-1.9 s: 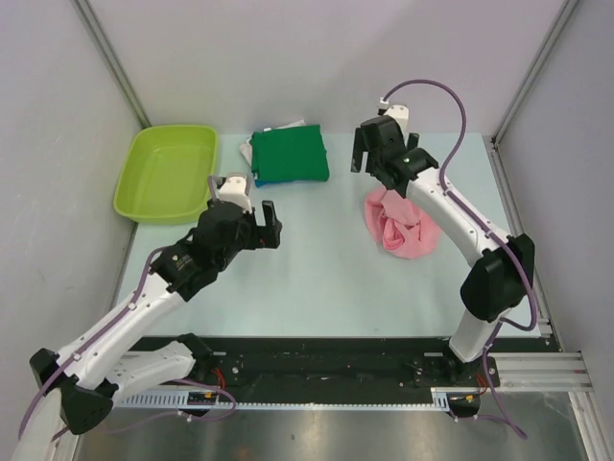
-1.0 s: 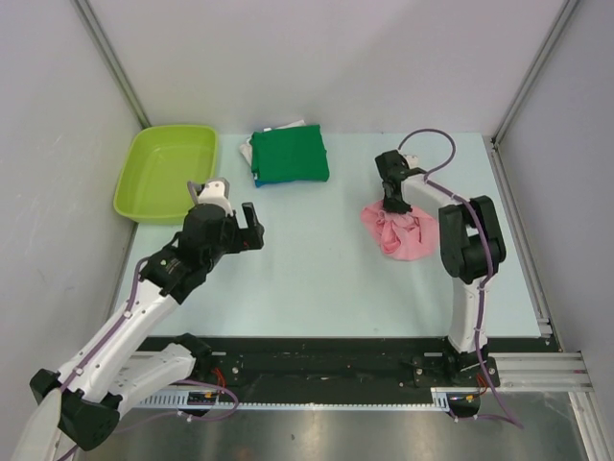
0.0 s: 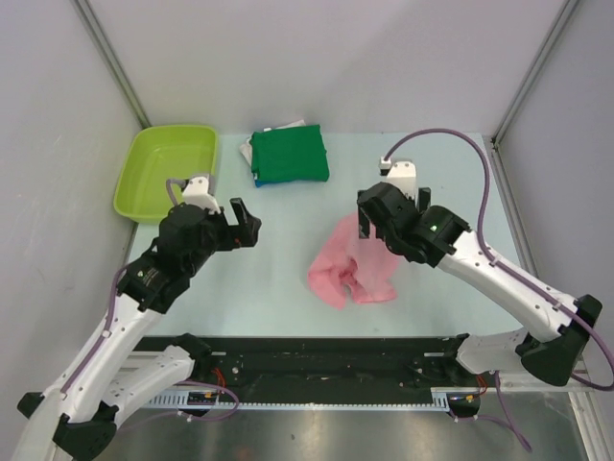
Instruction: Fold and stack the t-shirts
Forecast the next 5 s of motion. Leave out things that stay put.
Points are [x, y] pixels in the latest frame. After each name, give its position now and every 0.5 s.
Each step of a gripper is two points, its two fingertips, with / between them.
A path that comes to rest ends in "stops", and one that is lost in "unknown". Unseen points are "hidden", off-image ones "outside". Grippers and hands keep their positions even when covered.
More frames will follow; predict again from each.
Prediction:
pink t-shirt: [356, 261] [362, 261] [366, 261] [366, 261] [366, 261] [359, 257] [303, 214] [345, 241] [331, 226] [322, 227] [346, 235]
robot's left gripper: [224, 222]/[258, 220] [234, 230]/[267, 228] [228, 233]/[261, 231] [229, 236]/[262, 234] [229, 236]/[263, 234] [230, 236]/[263, 235] [224, 230]/[258, 228] [261, 244]/[291, 248] [282, 252]/[310, 262] [267, 243]/[297, 254] [264, 236]/[294, 246]
robot's right gripper: [370, 221]/[410, 219] [321, 265]/[353, 250] [313, 316]/[338, 296] [322, 314]/[346, 298] [328, 296]/[337, 292] [308, 275]/[308, 275] [344, 130]/[344, 130] [447, 201]/[447, 201] [375, 159]/[375, 159] [338, 129]/[338, 129] [380, 83]/[380, 83]

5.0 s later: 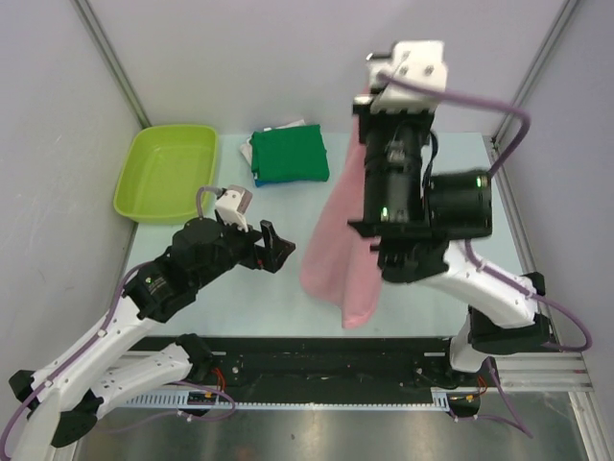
pink t-shirt: [351, 235] [402, 251] [403, 252] [403, 245] stops
robot's left gripper: [263, 234]/[294, 244] [269, 234]/[300, 244] [292, 238]/[321, 249] [373, 251]/[400, 270] [406, 270]/[428, 295] [404, 272]/[424, 297] [399, 277]/[410, 290] [401, 258]/[415, 271] [420, 284]/[435, 308] [428, 290]/[443, 315] [431, 290]/[434, 295]
robot's right gripper: [393, 69]/[393, 69] [433, 136]/[433, 136] [414, 186]/[446, 191] [470, 197]/[502, 218] [468, 208]/[499, 230] [465, 208]/[496, 230] stops

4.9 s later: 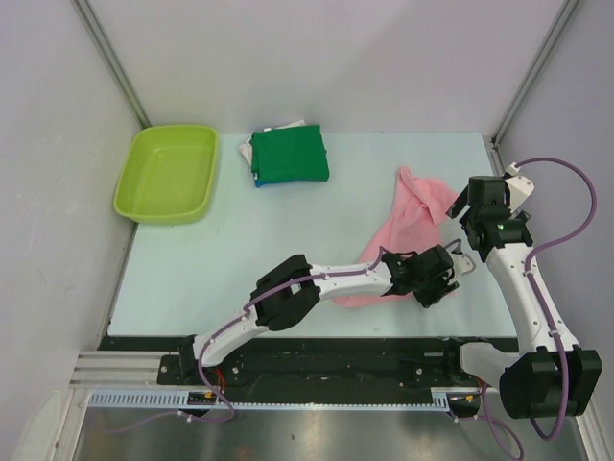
pink t-shirt: [403, 244] [401, 244] [399, 244] [399, 244] [399, 244] [399, 244] [399, 244] [399, 243] [397, 243] [381, 251] [364, 261]
robot's left gripper: [431, 290]/[438, 301] [430, 290]/[430, 290] [390, 274]/[390, 274] [321, 216]/[331, 218] [394, 254]/[419, 277] [423, 279]/[444, 305] [418, 277]/[438, 303] [422, 290]/[422, 290] [396, 276]/[396, 276] [332, 253]/[332, 253] [286, 281]/[286, 281]
robot's right gripper: [462, 211]/[493, 233] [462, 212]/[493, 233] [460, 211]/[491, 233] [455, 211]/[486, 232] [454, 211]/[486, 232] [454, 213]/[486, 233] [455, 213]/[486, 233] [454, 215]/[485, 235] [450, 216]/[481, 235] [427, 226]/[459, 240] [371, 225]/[404, 224]

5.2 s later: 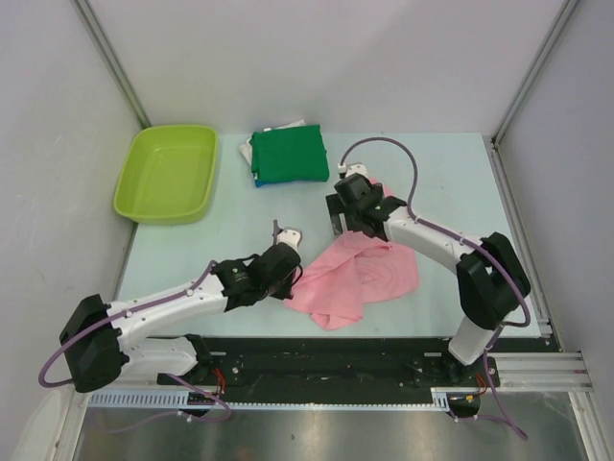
pink t-shirt: [363, 263] [363, 263] [363, 263] [356, 256] [340, 240] [325, 224] [350, 254] [369, 286] [359, 273] [356, 256] [354, 248]
robot's left gripper: [289, 284]/[289, 284] [287, 285]/[287, 285] [287, 285]/[287, 285] [286, 280]/[286, 280] [259, 202]/[259, 202] [128, 187]/[128, 187] [181, 187]/[181, 187] [265, 237]/[265, 237] [264, 209]/[264, 209] [270, 173]/[270, 173] [243, 165]/[271, 157]
robot's right gripper: [342, 224]/[373, 216] [340, 235]/[358, 228] [353, 230]/[358, 229] [362, 218]/[362, 218] [431, 125]/[431, 125] [495, 113]/[495, 113] [519, 101]/[519, 101] [418, 181]/[418, 181] [432, 175]/[432, 175] [427, 155]/[427, 155] [405, 121]/[428, 139]

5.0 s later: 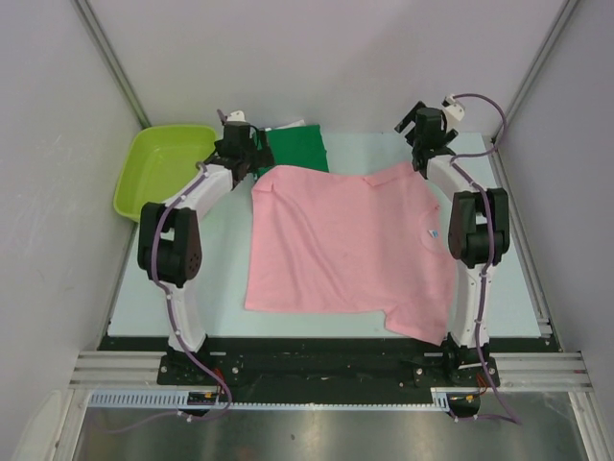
robot's left gripper: [241, 165]/[269, 157] [247, 178]/[275, 166] [282, 225]/[306, 216] [289, 234]/[313, 226] [293, 241]/[318, 234] [294, 242]/[319, 235] [290, 236]/[316, 230] [291, 238]/[317, 231] [291, 242]/[317, 236] stops
robot's right gripper: [406, 122]/[428, 140] [382, 126]/[409, 138] [362, 172]/[380, 188] [358, 171]/[373, 188] [358, 160]/[374, 177] [350, 129]/[365, 143] [369, 128]/[392, 140] [394, 158]/[417, 172] [388, 154]/[409, 169] [384, 147]/[403, 163] [381, 124]/[399, 140]

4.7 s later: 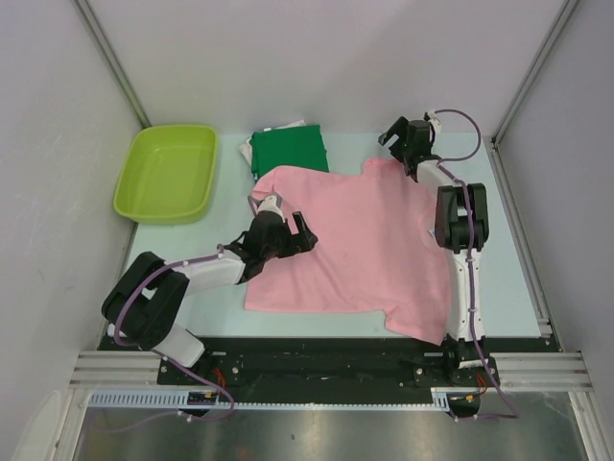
robot's left gripper: [290, 244]/[316, 238] [288, 246]/[315, 240] [276, 195]/[308, 190] [261, 168]/[293, 174] [242, 179]/[271, 185] [246, 178]/[274, 184] [235, 179]/[263, 184] [221, 170]/[249, 172] [214, 174]/[245, 172] [241, 249]/[273, 247] [241, 299]/[268, 288]
robot's right gripper: [382, 138]/[400, 154] [382, 122]/[399, 139] [396, 119]/[419, 134] [362, 177]/[394, 182] [361, 187]/[394, 190] [356, 193]/[387, 196] [351, 195]/[382, 198] [344, 201]/[375, 203] [345, 204]/[377, 205] [385, 240]/[420, 245] [388, 271]/[423, 278]

